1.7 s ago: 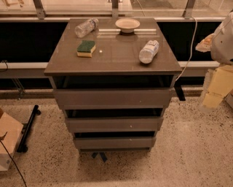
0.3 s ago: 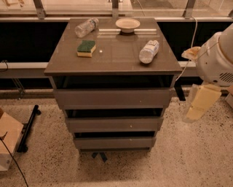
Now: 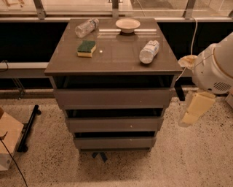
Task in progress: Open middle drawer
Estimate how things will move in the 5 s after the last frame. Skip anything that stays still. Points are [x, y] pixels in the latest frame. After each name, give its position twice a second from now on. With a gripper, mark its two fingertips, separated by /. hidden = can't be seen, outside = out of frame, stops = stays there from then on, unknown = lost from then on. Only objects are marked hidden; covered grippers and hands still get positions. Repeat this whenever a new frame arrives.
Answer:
robot gripper: [179, 62]/[182, 125] [176, 66]/[179, 127] [171, 71]/[173, 129] [164, 76]/[166, 133] [158, 81]/[159, 136] [153, 89]/[153, 140] [152, 92]/[150, 142] [150, 93]/[148, 143] [146, 95]/[144, 144] [144, 97]/[140, 144] [142, 100]/[137, 144]

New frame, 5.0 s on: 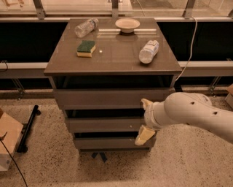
robot gripper: [142, 100]/[137, 144] [142, 102]/[137, 144] [144, 105]/[137, 145] [146, 108]/[138, 146] [149, 111]/[139, 147] [148, 111]/[138, 145] [148, 112]/[137, 143] [148, 113]/[136, 141] [147, 114]/[136, 138] [146, 115]/[136, 134] [144, 117]/[137, 130]

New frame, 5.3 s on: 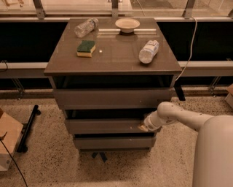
robot gripper: [143, 119]/[139, 127] [143, 120]/[139, 127] [143, 120]/[139, 127] [144, 117]/[136, 136] [143, 116]/[135, 139] [142, 117]/[136, 138] [141, 119]/[137, 130] [140, 122]/[137, 130] [140, 122]/[137, 130] [141, 120]/[137, 135] [142, 118]/[137, 140]

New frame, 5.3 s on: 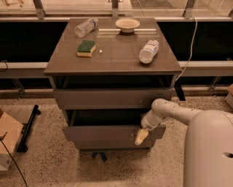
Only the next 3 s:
grey drawer: [114, 126] [114, 126] [114, 127] [114, 129] [114, 131] [114, 133] [115, 134]
robot gripper: [142, 117]/[137, 144] [144, 119]/[139, 148] [145, 124]/[141, 147] [145, 129]/[142, 143] [144, 134]/[142, 145] [144, 138]/[142, 150] [146, 135]/[142, 161]

